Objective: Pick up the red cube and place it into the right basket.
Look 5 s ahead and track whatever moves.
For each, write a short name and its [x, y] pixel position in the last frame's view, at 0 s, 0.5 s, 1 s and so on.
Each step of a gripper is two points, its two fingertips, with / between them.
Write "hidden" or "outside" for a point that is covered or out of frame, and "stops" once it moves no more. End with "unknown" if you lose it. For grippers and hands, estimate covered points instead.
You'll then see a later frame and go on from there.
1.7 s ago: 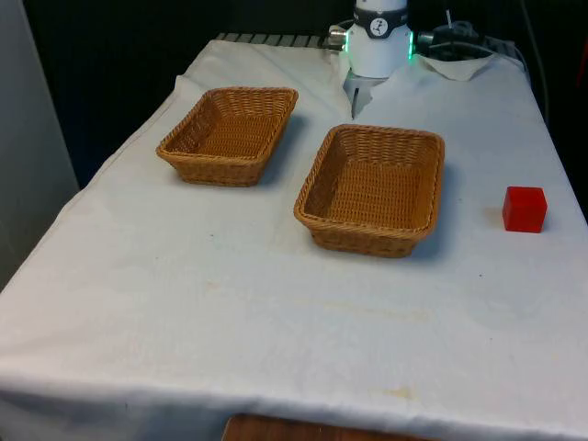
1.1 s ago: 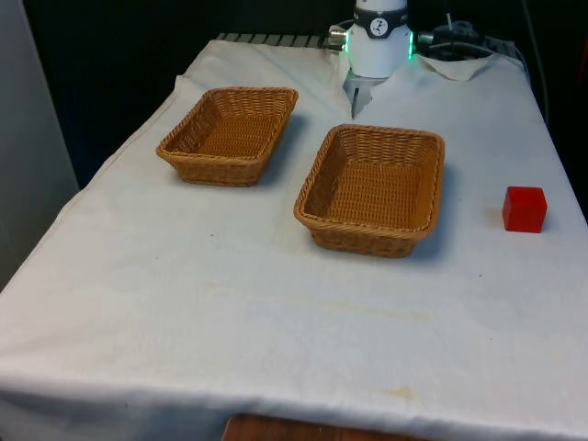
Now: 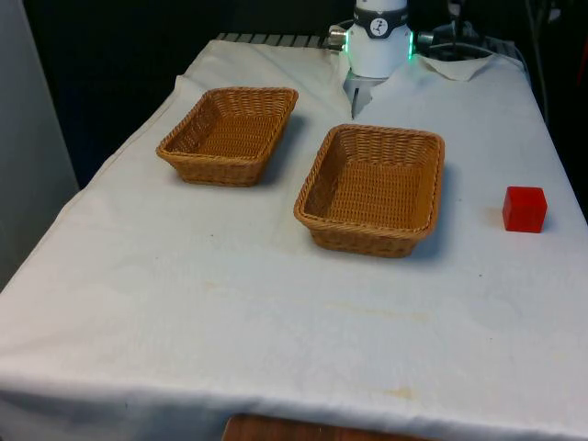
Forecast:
red cube: [525, 209] [525, 209] [525, 209] [525, 209] [525, 209] [525, 209] [525, 209] [531, 211] [534, 207] [525, 176] [504, 144]
black robot gripper: [458, 39]/[536, 38] [480, 78]/[554, 77] [501, 118]/[573, 117] [507, 147]/[577, 147] [503, 168]/[572, 170] [498, 190]/[567, 193] [500, 204]/[568, 208] [508, 215]/[560, 219] [512, 214]/[554, 217] [502, 183]/[544, 186] [482, 152]/[524, 155]

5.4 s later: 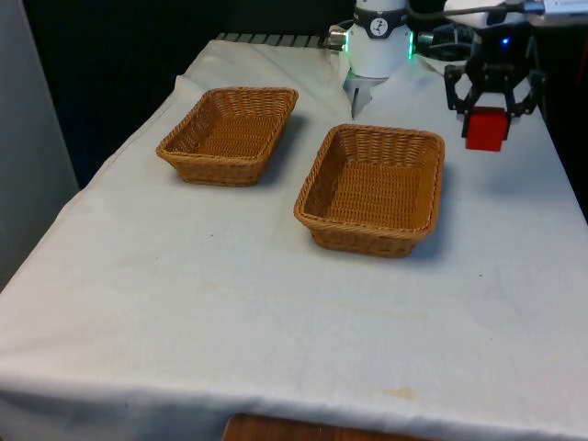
red cube: [486, 129] [455, 121] [419, 114] [387, 107] [356, 107] [324, 107] [294, 106] [266, 109] [242, 116] [228, 130] [232, 137]
black robot gripper: [464, 137]/[505, 140] [434, 127]/[474, 131] [399, 121]/[437, 124] [368, 114]/[406, 117] [338, 114]/[374, 117] [308, 114]/[343, 117] [278, 113]/[312, 116] [250, 115]/[283, 119] [228, 121]/[260, 126] [213, 133]/[246, 138] [205, 130]/[248, 138]

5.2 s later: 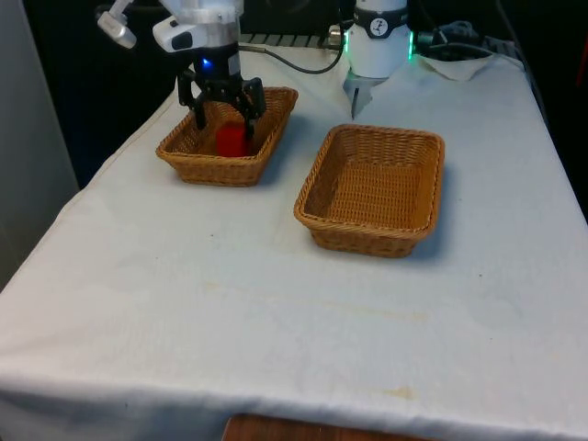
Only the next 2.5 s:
black robot gripper: [201, 129]/[249, 139] [209, 124]/[259, 131] [216, 119]/[270, 124] [223, 114]/[280, 117] [244, 118]/[302, 123] [267, 123]/[328, 130]

